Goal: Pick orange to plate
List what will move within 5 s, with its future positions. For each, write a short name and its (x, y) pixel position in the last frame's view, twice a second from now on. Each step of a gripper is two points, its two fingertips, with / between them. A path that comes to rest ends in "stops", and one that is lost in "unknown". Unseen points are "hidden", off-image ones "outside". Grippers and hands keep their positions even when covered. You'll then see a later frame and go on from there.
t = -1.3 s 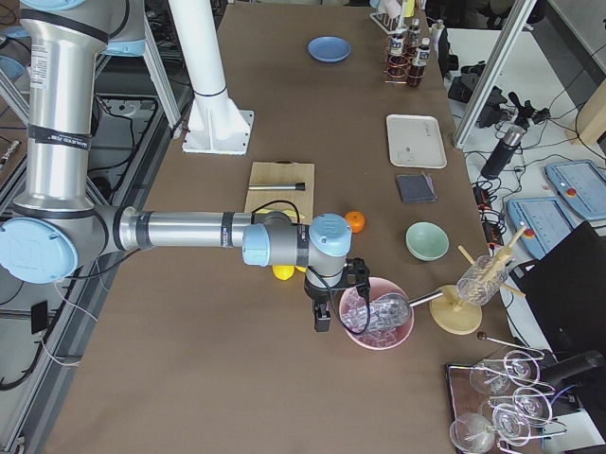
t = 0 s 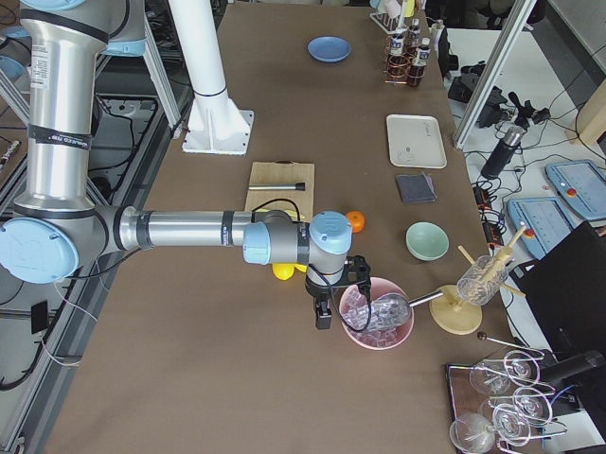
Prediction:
blue plate: (329, 49) (329, 49) (329, 49) (329, 49) (329, 49) (329, 49) (330, 50) (335, 55) (339, 69) (340, 105) (335, 122)
right gripper: (323, 328)/(323, 308) (329, 321)/(328, 301) (334, 313)/(333, 294) (339, 305)/(338, 287) (339, 294)/(338, 277) (339, 283)/(338, 266) stops
left gripper: outside outside outside outside outside outside (332, 42)/(332, 38) (338, 46)/(338, 43) (342, 59)/(342, 57) (340, 92)/(340, 89) (336, 106)/(336, 103)

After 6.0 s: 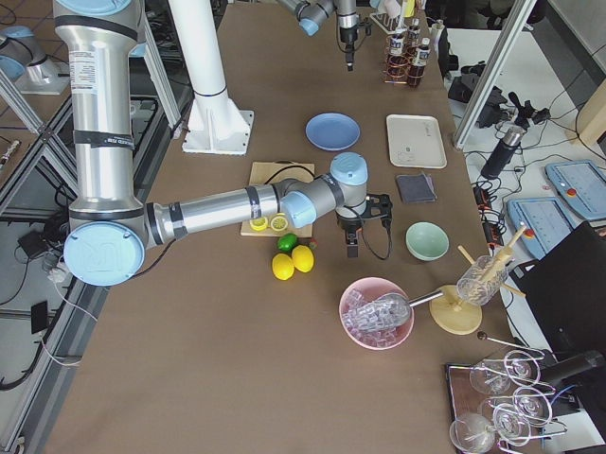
orange: hidden (354, 221) (354, 221) (354, 221) (354, 221) (355, 215) (357, 206) (353, 189) (342, 160) (331, 132) (329, 129)
right gripper: (352, 256)/(351, 241) (360, 246)/(359, 231) (362, 240)/(361, 225) (360, 236)/(360, 221) (358, 232)/(358, 218) (358, 225)/(358, 211) (357, 216)/(358, 202) (352, 198)/(354, 186) (340, 168)/(344, 158) (327, 138)/(335, 130) (325, 135)/(334, 127)

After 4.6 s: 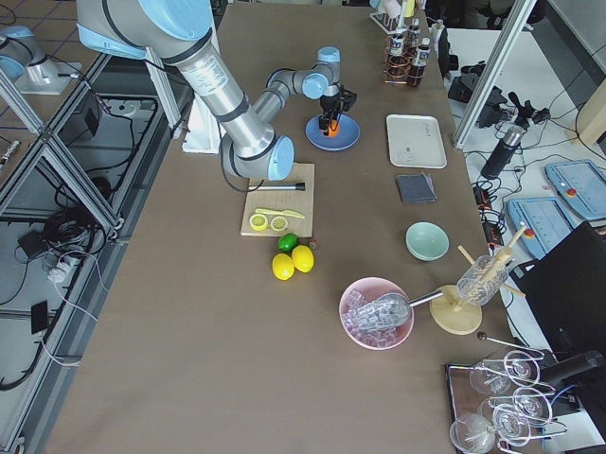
right gripper: (326, 133)/(333, 126) (325, 136)/(334, 127) (333, 145)/(342, 136) (361, 171)/(367, 160) (377, 208)/(381, 196) (363, 274)/(365, 258) (349, 340)/(349, 320) (339, 361)/(339, 340) (331, 364)/(331, 343) (328, 362)/(328, 342) (327, 359)/(327, 338)

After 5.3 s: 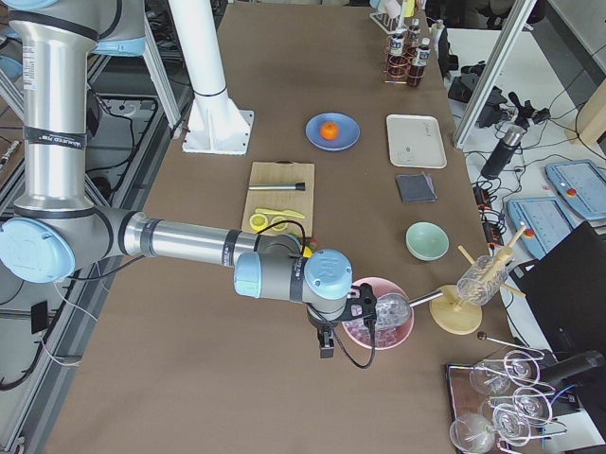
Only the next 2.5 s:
right gripper: (327, 357)/(327, 336) (321, 350)/(322, 329) (318, 348)/(319, 327) stops

